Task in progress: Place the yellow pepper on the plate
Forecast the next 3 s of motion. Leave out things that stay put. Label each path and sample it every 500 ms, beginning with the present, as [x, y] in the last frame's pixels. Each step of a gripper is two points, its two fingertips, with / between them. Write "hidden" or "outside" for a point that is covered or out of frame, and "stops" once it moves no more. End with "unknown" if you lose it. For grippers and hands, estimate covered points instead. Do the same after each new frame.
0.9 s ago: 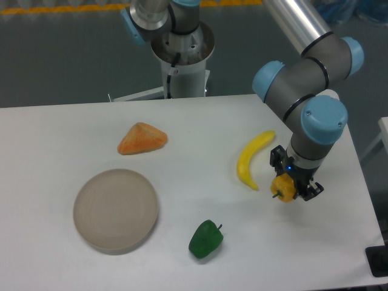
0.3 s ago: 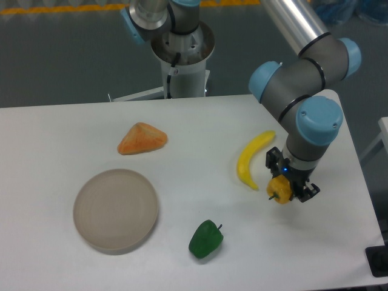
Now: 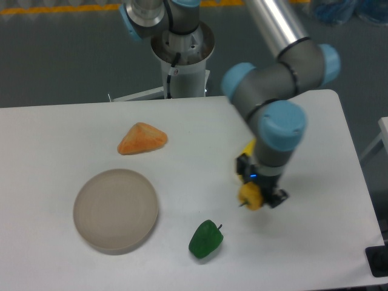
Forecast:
yellow bell pepper: [253, 194] [172, 196] [121, 193] [112, 212] [110, 216] stops
gripper: [268, 198]/[261, 191] [172, 202]/[166, 195] [123, 198]/[117, 190] [115, 210]/[94, 187] [182, 207]/[156, 188] [267, 196]/[240, 174] [277, 199]/[252, 175]

